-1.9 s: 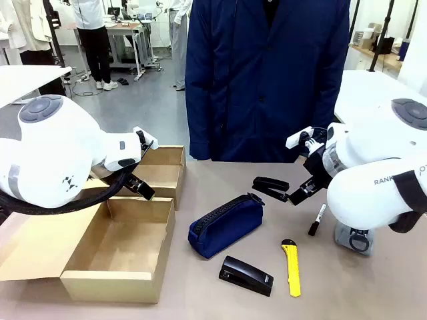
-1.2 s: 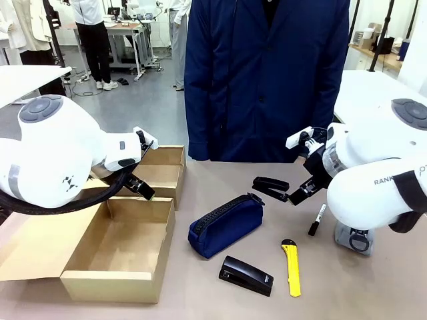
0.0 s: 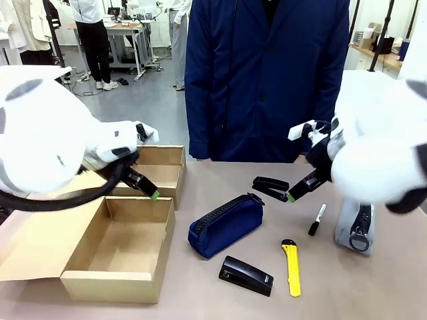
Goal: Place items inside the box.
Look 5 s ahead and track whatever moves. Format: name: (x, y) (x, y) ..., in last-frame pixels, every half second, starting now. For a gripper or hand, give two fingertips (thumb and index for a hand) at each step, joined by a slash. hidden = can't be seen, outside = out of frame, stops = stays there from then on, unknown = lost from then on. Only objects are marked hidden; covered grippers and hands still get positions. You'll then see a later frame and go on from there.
grey pencil case: (356, 219) (356, 219) (356, 219) (356, 219) (356, 219) (356, 219) (356, 220) (338, 203) (292, 160) (245, 126) (162, 142)
hand on the left: (211, 171)/(206, 180) (211, 170)/(206, 179) (212, 169)/(206, 179) (212, 169)/(206, 179) (211, 169)/(205, 179) (209, 168)/(203, 178) (209, 166)/(202, 176) (214, 157)/(208, 166) (228, 135)/(223, 144) (229, 112)/(224, 123) (161, 123)/(148, 121)
hand on the right: (292, 172)/(297, 182) (291, 171)/(296, 181) (290, 171)/(294, 181) (288, 170)/(293, 180) (289, 159)/(291, 168) (315, 172)/(323, 182) (345, 209)/(361, 223) (329, 196)/(342, 211) (277, 145)/(284, 158) (235, 100)/(237, 109) (264, 131)/(267, 137)
robot's left gripper: (158, 196)/(137, 183) (53, 116)/(50, 132) outside outside stops
robot's right gripper: (314, 185)/(291, 197) outside outside outside outside outside outside outside outside outside (364, 207)/(335, 196)

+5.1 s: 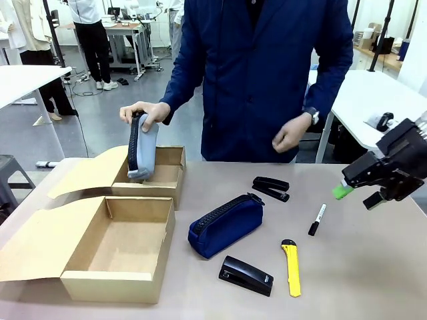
grey pencil case: (142, 147) (145, 167) (145, 172) stops
navy blue pencil case: (225, 225) (225, 225) (225, 225) (225, 225) (225, 225) (225, 225) (225, 225) (225, 225) (225, 225) (210, 232) (194, 240)
hand on the left: (145, 130)/(129, 122) (153, 158)/(137, 156) (155, 165)/(137, 170) (169, 134)/(157, 137) (179, 167)/(171, 177) (176, 168)/(169, 177) (175, 168)/(168, 178) (185, 171)/(178, 180) (194, 173)/(188, 181) outside outside
hand on the right: (274, 145)/(278, 150) (284, 164)/(288, 172) outside outside (273, 167)/(278, 176) outside outside outside (282, 171)/(287, 180) (277, 179)/(284, 186) (273, 186)/(281, 192)
robot's right gripper: (365, 207)/(336, 195) (363, 218)/(328, 207) (292, 223)/(249, 219) (263, 203)/(225, 191) (263, 206)/(225, 195) (256, 208)/(223, 192) (230, 215)/(214, 191) (232, 214)/(217, 191) (231, 231)/(222, 219) (226, 228)/(220, 219) (222, 221)/(220, 219)

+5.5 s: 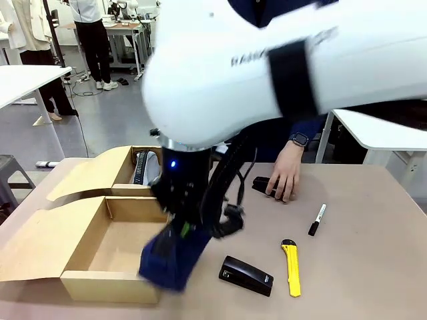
navy blue pencil case: (179, 247) (206, 277) (226, 268) (246, 260) (266, 251) (268, 245) (199, 246) (140, 246) (127, 243) (114, 240) (106, 240)
small black stapler: (270, 189) hidden hidden hidden hidden (169, 173) stops
hand on the right: (268, 193)/(278, 198) (277, 189)/(285, 199) outside outside outside outside outside outside outside outside (270, 172)/(276, 181)
robot's right gripper: (186, 232)/(183, 231) (214, 279)/(209, 280) (214, 279)/(209, 280) (218, 279)/(213, 280) (225, 265)/(221, 266) (295, 242)/(292, 241) (262, 226)/(259, 224) (141, 229)/(137, 227) (130, 219)/(127, 218) (131, 225)/(127, 225) (103, 228)/(99, 228)

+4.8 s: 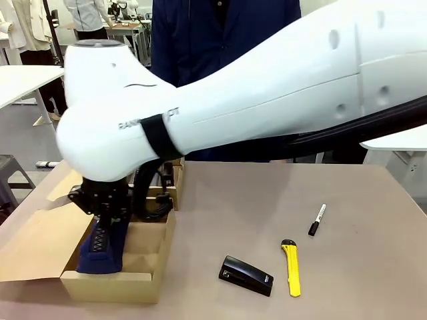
navy blue pencil case: (107, 239) (104, 242) (119, 240) stops
white marker with black cap: (318, 219) (318, 219) (318, 219) hidden hidden hidden hidden (218, 135) (168, 152) (128, 168) (130, 172)
hand on the left: outside outside outside outside outside outside (230, 150)/(225, 158) (221, 133)/(221, 147) (172, 149)/(167, 160) (132, 161)/(124, 170) (134, 158)/(127, 168)
hand on the right: (270, 172)/(276, 181) outside (289, 171)/(298, 178) (303, 223)/(311, 238) (308, 217)/(314, 233) (284, 178)/(282, 185) (248, 151)/(248, 159) (225, 133)/(226, 145) outside outside outside
robot's right gripper: (111, 228)/(108, 228) (107, 229)/(104, 229) (121, 238)/(118, 238) (122, 241)/(116, 240) (127, 243)/(110, 241) (134, 242)/(101, 237) (128, 237)/(90, 231) (118, 245)/(64, 245) (201, 239)/(152, 235) (253, 247)/(228, 215) (245, 213)/(231, 171)

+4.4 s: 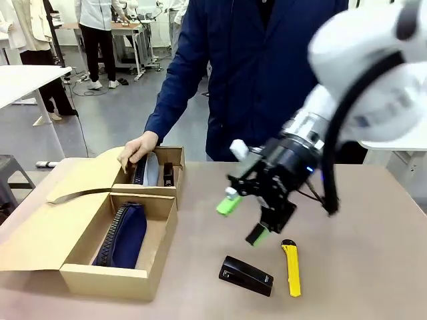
white marker with black cap: (128, 167) (130, 171) (131, 175) stops
hand on the left: (132, 161)/(124, 170) (134, 159)/(126, 168) (136, 156)/(128, 166) (155, 154)/(148, 162) (199, 153)/(193, 155) (193, 165)/(187, 173) (174, 167)/(167, 176) (178, 167)/(171, 177) (182, 166)/(176, 176) (186, 165)/(180, 174) (190, 164)/(184, 173)
hand on the right: outside outside outside (288, 167)/(293, 175) (277, 167)/(282, 175) (268, 165)/(273, 175) (268, 165)/(274, 175) (268, 165)/(273, 175) (270, 188)/(278, 201) (272, 212)/(282, 228) (274, 235)/(287, 254)
robot's right gripper: (247, 243)/(218, 216) (246, 210)/(233, 168) (233, 216)/(218, 172) (363, 165)/(370, 114) outside outside outside outside outside (388, 195)/(369, 165) outside

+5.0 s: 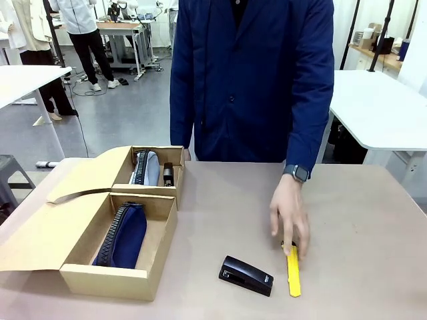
yellow utility knife: (292, 267) (287, 231) (282, 194) (247, 159) (198, 143) (158, 157) (159, 169) (160, 173) stops
hand on the left: (190, 164)/(184, 173) (193, 163)/(187, 172) (197, 163)/(191, 171) (210, 148)/(207, 156) (193, 140)/(190, 146) (157, 151)/(151, 154) (160, 165)/(154, 169) (160, 161)/(155, 168) (160, 157)/(155, 166) (170, 163)/(164, 172) (178, 167)/(171, 177)
hand on the right: (274, 235)/(287, 254) (277, 211)/(287, 226) (280, 188)/(286, 199) (249, 153)/(247, 163) (241, 139)/(238, 147) (266, 156)/(270, 162) (281, 166)/(286, 175) (277, 166)/(282, 175) (274, 166)/(278, 175) outside outside
robot's right gripper: outside outside outside outside (357, 219)/(332, 197) (365, 222)/(339, 199) (303, 255)/(264, 251) (288, 267)/(246, 262) (288, 267)/(247, 262) (273, 279)/(240, 297) (259, 256)/(254, 292)

